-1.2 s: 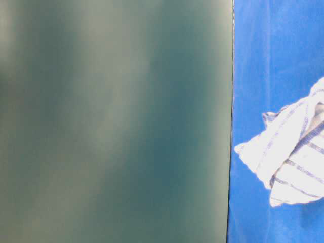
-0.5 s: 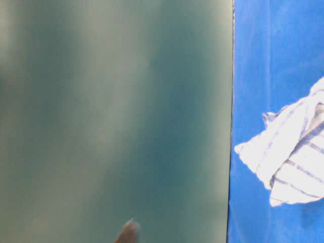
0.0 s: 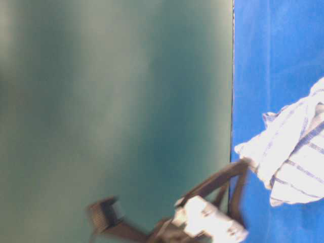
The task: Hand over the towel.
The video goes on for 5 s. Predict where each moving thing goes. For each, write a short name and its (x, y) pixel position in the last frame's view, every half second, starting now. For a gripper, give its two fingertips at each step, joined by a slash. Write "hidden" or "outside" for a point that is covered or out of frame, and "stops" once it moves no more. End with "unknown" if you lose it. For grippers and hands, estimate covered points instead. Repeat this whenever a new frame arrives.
white towel with blue stripes: (291, 151) (299, 146) (260, 137) (212, 130) (174, 127) (137, 124) (138, 133) (139, 143) (137, 144) (124, 127) (129, 95)
left gripper: (250, 159)/(232, 165) (291, 154)/(281, 159) (230, 142)/(224, 146) (165, 135)/(163, 139) (123, 135)/(122, 139) (81, 136)/(83, 139) (80, 134)/(82, 138) (79, 133)/(81, 137) (75, 135)/(80, 144) (58, 167)/(61, 180) (40, 226)/(17, 241)
right gripper: outside outside outside outside outside (91, 47)/(96, 43) (106, 97)/(110, 91) (121, 148)/(124, 140) (125, 163)/(127, 154) (115, 142)/(118, 134) (123, 108)/(124, 102)

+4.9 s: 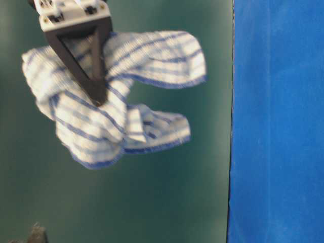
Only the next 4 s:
white towel with blue stripes: (111, 91) (180, 105) (248, 118) (290, 129) (294, 139) stops
left gripper: (38, 226)/(15, 241) (43, 225)/(21, 240) (48, 224)/(28, 239) (52, 223)/(32, 238) (53, 223)/(32, 238) (54, 223)/(33, 237) outside outside outside
right gripper: (101, 105)/(104, 98) (186, 116)/(183, 111) (271, 126)/(263, 125) (320, 133)/(299, 132) (215, 119)/(207, 117) (67, 60)/(74, 66) (65, 35)/(70, 34) outside outside

